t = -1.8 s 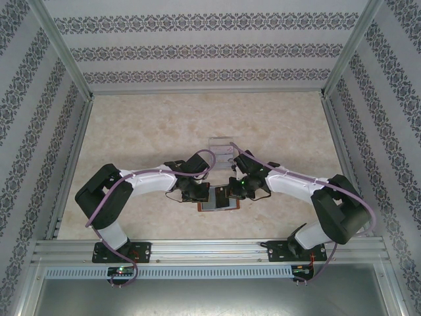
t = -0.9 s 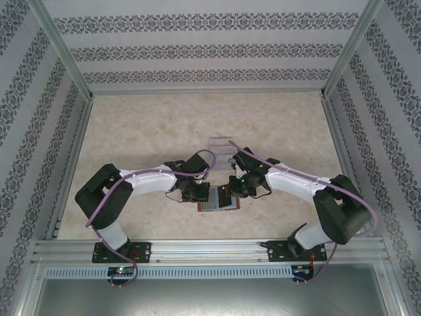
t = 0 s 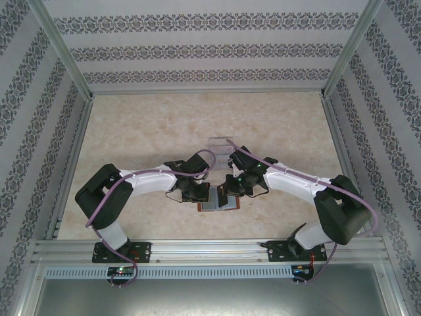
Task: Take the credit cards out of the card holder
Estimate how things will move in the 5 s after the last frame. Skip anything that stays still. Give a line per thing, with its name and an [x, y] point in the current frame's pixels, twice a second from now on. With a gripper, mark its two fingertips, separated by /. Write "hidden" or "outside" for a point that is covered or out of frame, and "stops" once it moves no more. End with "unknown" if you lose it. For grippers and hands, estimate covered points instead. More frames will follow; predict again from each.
black credit card: [222, 195] [224, 189] [226, 182] [225, 169] [225, 155] [224, 141] [223, 141] [222, 144] stops
robot's left gripper: [206, 200]/[207, 200] [204, 200]/[205, 200] [200, 199]/[201, 199] [195, 195]/[197, 195] [188, 194]/[189, 194] stops
robot's right gripper: [224, 194]/[226, 194] [224, 193]/[225, 193] [227, 183]/[228, 182] [234, 164]/[234, 163] [232, 148]/[232, 147] [226, 138]/[226, 137] [223, 138]/[223, 138] [223, 144]/[223, 144] [221, 145]/[221, 142] [220, 138]/[220, 134] [220, 139]/[220, 135]

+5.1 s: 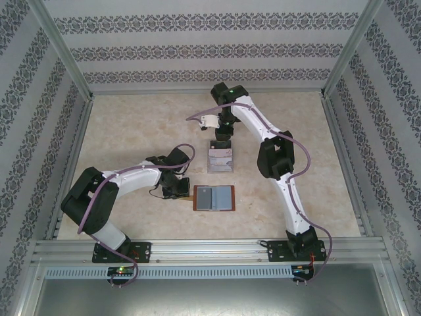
robot's left gripper: [186, 195]/[187, 195] [187, 196]/[189, 195] [189, 200]/[190, 200] [189, 199]/[190, 199] [192, 196]/[193, 196] stops
robot's right gripper: [220, 140]/[220, 135] [218, 135]/[218, 129] [214, 142]/[216, 135] [218, 154]/[222, 151] [206, 171]/[209, 171] [199, 187]/[201, 187] [199, 195]/[203, 196] [199, 202]/[205, 203] [203, 201]/[211, 201] [207, 200]/[219, 199] [216, 199]/[222, 198]

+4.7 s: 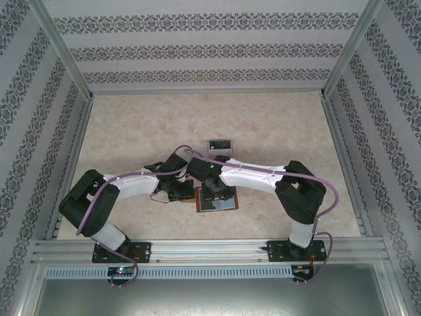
robot's left gripper: [194, 196]/[194, 196] [194, 196]/[194, 196] [195, 197]/[195, 197] [195, 197]/[195, 197] [194, 197]/[195, 197] [198, 193]/[198, 193] [204, 198]/[204, 198] stops
robot's right gripper: [211, 200]/[223, 197] [220, 198]/[222, 198] [226, 201]/[227, 201] [227, 203]/[231, 202] [231, 203]/[238, 201] [230, 198]/[234, 198] [217, 199]/[219, 199] [211, 199]/[213, 199] stops

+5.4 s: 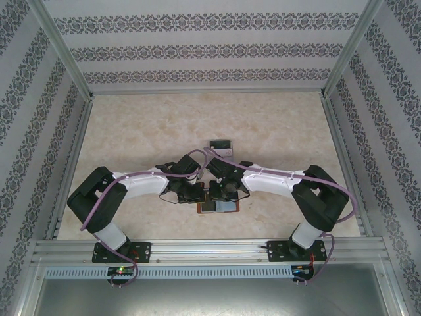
black credit card: [209, 200] [208, 200] [210, 200] [211, 200] [213, 199] [216, 199] stops
robot's left gripper: [204, 200]/[204, 200] [204, 200]/[204, 200] [203, 200]/[203, 200] [201, 199]/[202, 199] [201, 201]/[201, 201] [200, 200]/[200, 200] [199, 197]/[199, 197] [207, 196]/[207, 196] [209, 198]/[210, 198] [209, 198]/[209, 198] [213, 197]/[213, 197]
robot's right gripper: [212, 199]/[216, 199] [210, 199]/[214, 199] [210, 200]/[214, 200] [210, 199]/[218, 199] [211, 199]/[219, 199] [214, 199]/[223, 199] [215, 197]/[223, 197] [217, 197]/[224, 198] [218, 198]/[225, 199] stops

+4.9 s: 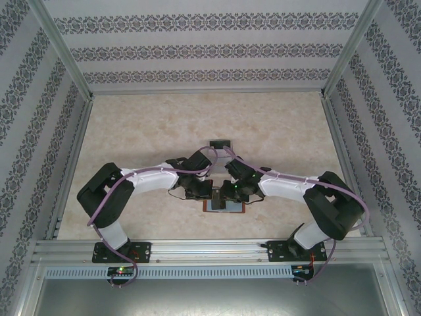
brown card holder: [224, 199] [224, 199] [224, 199] [224, 199] [224, 199] [224, 199] [221, 199] [218, 199] stops
black credit card: [218, 199] [218, 199] [218, 198] [220, 197] [224, 197] [229, 197] [226, 195] [222, 193] [224, 189] [234, 181] [227, 157]
robot's left gripper: [211, 198]/[211, 198] [213, 199]/[213, 199] [213, 199]/[213, 199] [212, 199]/[212, 199] [212, 199]/[212, 199] [212, 199]/[212, 199] [211, 199]/[211, 199] [205, 201]/[205, 201] [201, 200]/[201, 200] [197, 193]/[199, 193] [187, 188]/[189, 188]
robot's right gripper: [221, 198]/[225, 199] [221, 198]/[224, 199] [221, 197]/[223, 198] [224, 195]/[225, 195] [232, 195]/[233, 195] [233, 196]/[233, 196] [228, 195]/[229, 195] [222, 194]/[222, 194] [224, 185]/[224, 185] [233, 179]/[233, 179] [227, 153]/[227, 153]

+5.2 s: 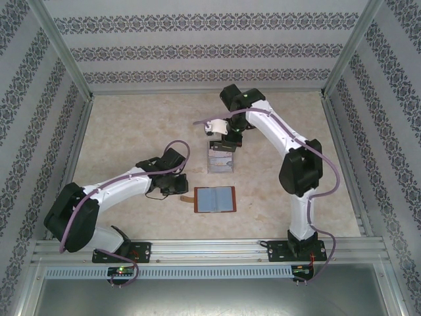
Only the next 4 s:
robot's left gripper: [183, 188]/[186, 188] [180, 186]/[183, 186] [180, 188]/[183, 187] [179, 187]/[183, 187] [168, 183]/[182, 180] [153, 176]/[176, 174] [123, 165]/[147, 162] [117, 157]/[140, 155] [124, 148]/[146, 147]
robot's right gripper: [224, 145]/[224, 145] [222, 136]/[222, 136] [220, 142]/[220, 142] [220, 144]/[219, 141] [226, 146]/[228, 133] [237, 162]/[249, 143] [260, 162]/[281, 155] [272, 146]/[295, 144] [273, 145]/[296, 145]

